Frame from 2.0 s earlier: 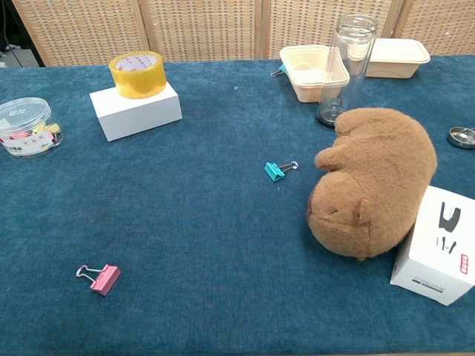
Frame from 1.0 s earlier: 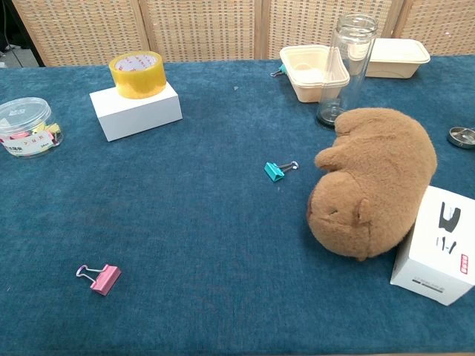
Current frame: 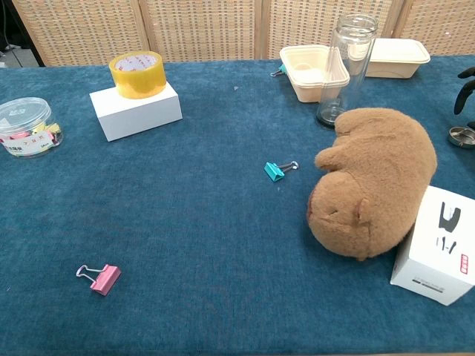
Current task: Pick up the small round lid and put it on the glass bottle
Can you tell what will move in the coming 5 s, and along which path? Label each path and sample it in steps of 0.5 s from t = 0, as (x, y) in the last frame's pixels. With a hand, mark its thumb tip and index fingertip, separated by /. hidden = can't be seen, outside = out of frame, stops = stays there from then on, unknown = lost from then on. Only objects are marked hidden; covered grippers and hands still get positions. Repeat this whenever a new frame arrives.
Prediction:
small round metal lid: (462, 138) (462, 138) (462, 138) (464, 138) (465, 139) (467, 134) (468, 117) (469, 60) (474, 5) hidden hidden
black robot hand: (468, 125)/(456, 113) (472, 131)/(461, 119) (474, 134)/(466, 124) (474, 135)/(470, 129) (474, 135)/(472, 130) (474, 130)/(473, 125) (474, 111)/(474, 107) (474, 72)/(474, 67) outside outside outside

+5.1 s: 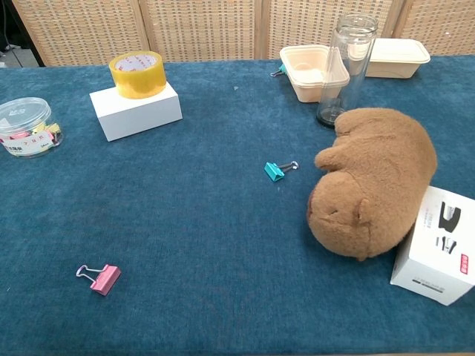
small round metal lid: hidden (351, 6) (357, 15) (358, 18) (357, 17) (357, 20) (356, 30) stops
black robot hand: outside (360, 0)/(351, 0) (361, 2)/(355, 0) (358, 4)/(354, 1) (357, 4)/(354, 1) (356, 6)/(355, 1) (363, 1)/(354, 1) (365, 3)/(347, 0) (376, 9)/(358, 8) (379, 19)/(360, 18) (375, 26)/(356, 22)

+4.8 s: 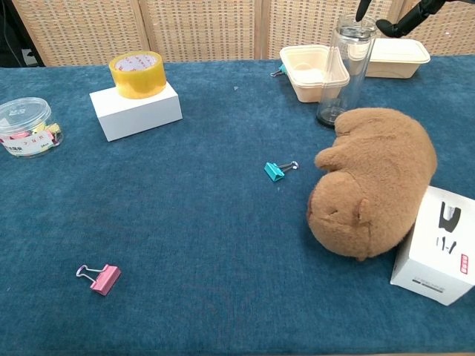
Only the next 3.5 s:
black robot hand: (378, 23)/(358, 20) (372, 31)/(353, 26) (371, 29)/(355, 29) (370, 33)/(355, 30) (370, 24)/(354, 24) (381, 5)/(365, 4) outside outside

